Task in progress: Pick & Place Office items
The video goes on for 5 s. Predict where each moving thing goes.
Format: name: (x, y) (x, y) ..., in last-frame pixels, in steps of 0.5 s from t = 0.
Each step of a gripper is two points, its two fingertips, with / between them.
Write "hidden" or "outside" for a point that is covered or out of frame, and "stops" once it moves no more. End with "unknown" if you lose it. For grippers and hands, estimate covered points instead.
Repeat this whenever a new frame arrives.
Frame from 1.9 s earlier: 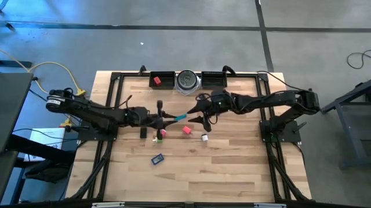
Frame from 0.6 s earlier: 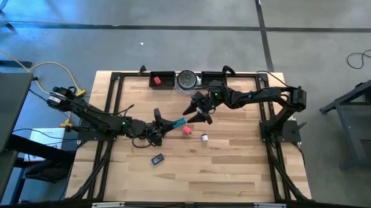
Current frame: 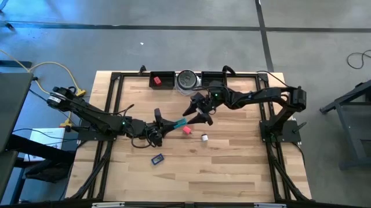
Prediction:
teal box: (180, 123) (180, 123) (180, 123) (181, 122) (181, 122) (181, 122) (181, 122) (182, 123) (182, 121) (184, 110) (189, 99)
robot's left gripper: (177, 125)/(177, 127) (178, 124)/(177, 126) (178, 125)/(178, 127) (178, 124)/(178, 126) (178, 124)/(178, 126) (179, 124)/(179, 126) (178, 126)/(178, 128) (178, 125)/(178, 128) (176, 126)/(177, 133) (171, 121)/(173, 128) (169, 118)/(171, 125)
robot's right gripper: (188, 123)/(183, 117) (187, 124)/(182, 117) (186, 123)/(182, 116) (186, 122)/(183, 118) (186, 122)/(184, 118) (186, 122)/(184, 119) (186, 123)/(184, 119) (186, 123)/(184, 119) (187, 123)/(184, 119) (188, 110)/(186, 107) (192, 100)/(191, 97)

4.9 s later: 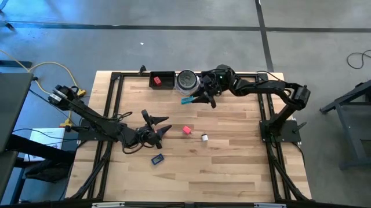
teal box: (188, 100) (192, 95) (198, 94) (206, 87) (210, 81) (211, 79) (213, 79) (214, 80) stops
robot's left gripper: (169, 118)/(172, 125) (168, 118)/(171, 125) (168, 118)/(170, 125) (167, 118)/(170, 125) (167, 119)/(170, 126) (167, 119)/(170, 126) (167, 119)/(170, 126) (167, 119)/(170, 126) (167, 119)/(170, 126) (166, 116)/(169, 123) (160, 114)/(163, 122)
robot's right gripper: (192, 101)/(190, 98) (194, 96)/(195, 92) (201, 96)/(201, 92) (208, 91)/(209, 87) (212, 84)/(214, 80) (212, 82)/(214, 79) (214, 83)/(217, 80) (215, 83)/(218, 80) (211, 86)/(215, 82) (207, 85)/(207, 80) (217, 103)/(214, 95)

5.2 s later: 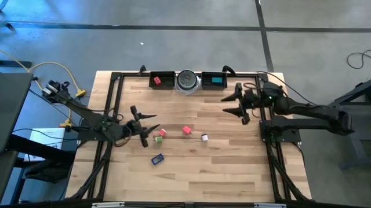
small white block: (205, 138) (205, 138) (205, 138) (205, 138) (205, 138) (205, 138) (205, 138) (205, 138) (205, 139) (204, 138) (196, 129)
robot's right gripper: (222, 110)/(221, 101) (222, 122)/(221, 115) (216, 128)/(215, 122) (205, 139)/(204, 132) (205, 140)/(204, 133) (206, 141)/(205, 134) (206, 141)/(205, 134) (204, 142)/(203, 135) (205, 141)/(204, 136) (204, 140)/(204, 135) (195, 132)/(195, 126)

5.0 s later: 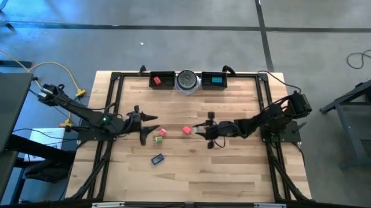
small white block: (196, 129) (191, 119) (187, 115) (185, 116) stops
robot's left gripper: (158, 118)/(160, 125) (164, 116)/(165, 122) (175, 115)/(175, 120) (178, 113)/(178, 118) (182, 113)/(182, 118) (187, 116)/(187, 121) stops
robot's right gripper: (195, 132)/(195, 126) (188, 118)/(189, 113) (188, 117)/(188, 113) (185, 120)/(185, 115) (184, 119)/(184, 115) (183, 119)/(183, 114) (184, 119)/(184, 114) (185, 117)/(185, 113) (185, 117)/(185, 113) (185, 119)/(185, 110) (185, 121)/(186, 112)

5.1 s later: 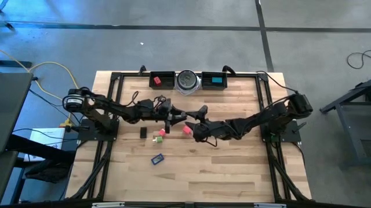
small white block: (183, 115) (175, 107) (160, 104) (151, 102) (150, 94) (154, 86) (157, 82) (163, 78) (167, 79) stops
robot's left gripper: (186, 114)/(187, 118) (177, 105)/(177, 109) (160, 102)/(161, 107) (151, 100)/(153, 104) (150, 91)/(153, 95) (155, 83)/(157, 86) (157, 79)/(159, 82) (164, 77)/(166, 80) (169, 77)/(172, 79) stops
robot's right gripper: (186, 122)/(186, 113) (195, 123)/(196, 113) (213, 118)/(216, 107) (220, 116)/(224, 106) (220, 119)/(224, 109) stops

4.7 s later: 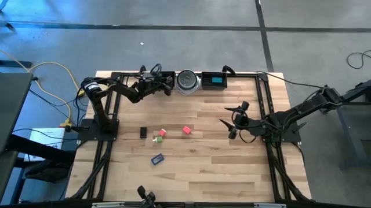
robot's left gripper: (170, 79)/(172, 81) (169, 79)/(172, 81) (169, 79)/(173, 82) (170, 79)/(174, 83) (170, 78)/(174, 82) (170, 73)/(174, 77) (159, 78)/(162, 83) (148, 87)/(150, 93) (147, 104)/(148, 110) (147, 116)/(147, 122) (148, 118)/(146, 126)
robot's right gripper: (220, 119)/(224, 109) (220, 119)/(224, 109) (220, 119)/(224, 109) (220, 119)/(224, 109) (220, 119)/(224, 109) (222, 120)/(226, 110) (225, 119)/(230, 109) (228, 121)/(232, 111) (225, 127)/(228, 116) (215, 126)/(217, 115) (211, 123)/(213, 112)

